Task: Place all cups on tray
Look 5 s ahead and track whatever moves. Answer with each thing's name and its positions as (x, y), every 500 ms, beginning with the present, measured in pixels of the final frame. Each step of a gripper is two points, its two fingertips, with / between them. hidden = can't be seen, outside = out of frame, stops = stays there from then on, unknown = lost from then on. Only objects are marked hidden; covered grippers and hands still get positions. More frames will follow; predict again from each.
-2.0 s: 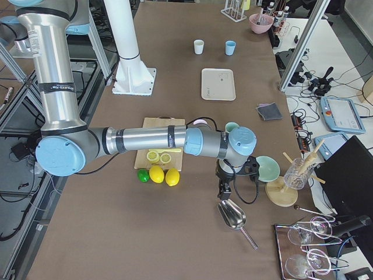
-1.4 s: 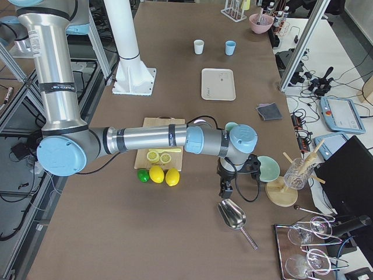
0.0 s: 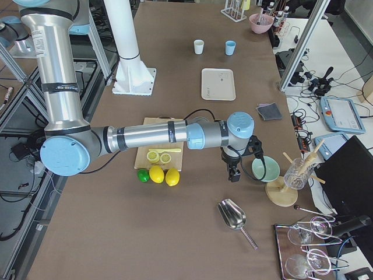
pink cup: hidden hidden (200, 129) (200, 129) (200, 128) (206, 115) (212, 101) (213, 93) (211, 91) stops
cream cup: (199, 47) (199, 47) (199, 47) (199, 47) (199, 47) (199, 47) (199, 47) (199, 47) (199, 47) (200, 47) (205, 54)
robot's left gripper: outside outside (218, 2)/(215, 7) (217, 6)/(215, 11) (216, 7)/(215, 13) (210, 16)/(209, 21) (205, 25)/(203, 30) (201, 33)/(199, 38) (202, 38)/(200, 42) (201, 41)/(200, 42) (205, 44)/(205, 44)
robot's right gripper: (224, 160)/(231, 179) (219, 142)/(228, 158) (210, 123)/(215, 138) (202, 124)/(206, 136) (200, 129)/(201, 133) (203, 124)/(203, 125) (213, 103)/(213, 104) (213, 94)/(213, 94) (211, 92)/(211, 93) (209, 92)/(210, 93) (215, 87)/(215, 93)

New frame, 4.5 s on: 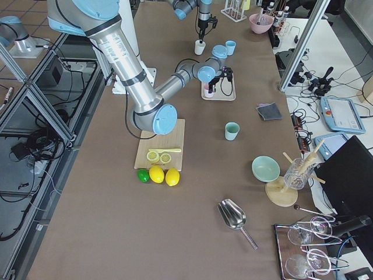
green cup: (232, 131) (232, 131) (232, 131) (232, 131) (232, 131) (232, 131) (231, 130) (232, 115) (233, 100) (234, 88) (231, 90)
cream cup: (200, 47) (206, 54) (211, 61) (217, 67) stops
robot's left gripper: (201, 41)/(201, 42) (206, 44)/(206, 44) (216, 54)/(216, 54) (220, 61)/(220, 62) (222, 58)/(221, 64) (224, 55)/(223, 61) (235, 38)/(233, 44) (235, 32)/(234, 38) (232, 35)/(231, 41) (229, 41)/(228, 44) (232, 44)/(232, 44)
robot's right gripper: (210, 92)/(210, 93) (215, 87)/(216, 93) (227, 96)/(230, 109) (231, 118)/(234, 131) (232, 126)/(235, 140) (232, 130)/(234, 143) (230, 133)/(231, 141) (234, 128)/(234, 128) (238, 100)/(238, 101) (234, 91)/(234, 91) (230, 91)/(230, 91)

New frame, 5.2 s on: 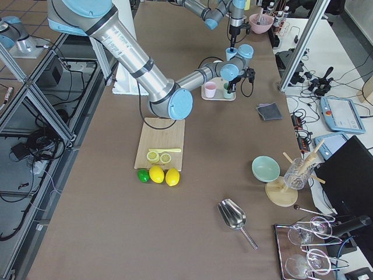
blue cup: (231, 55) (230, 63) (229, 69) stops
robot's left gripper: (231, 50)/(231, 50) (228, 61)/(228, 61) (229, 62)/(229, 63) (237, 43)/(236, 48) (239, 17)/(237, 22) (230, 8)/(227, 13) (227, 0)/(225, 5) outside/(223, 3) outside/(222, 2) outside/(221, 2) outside/(218, 1)
robot's right gripper: (229, 90)/(229, 92) (234, 86)/(234, 97) (237, 90)/(237, 103) (243, 103)/(245, 117) (250, 130)/(255, 145) (248, 154)/(255, 171) (244, 165)/(250, 183) (242, 172)/(247, 191) (236, 176)/(241, 196) (232, 180)/(237, 199) (228, 180)/(233, 199)

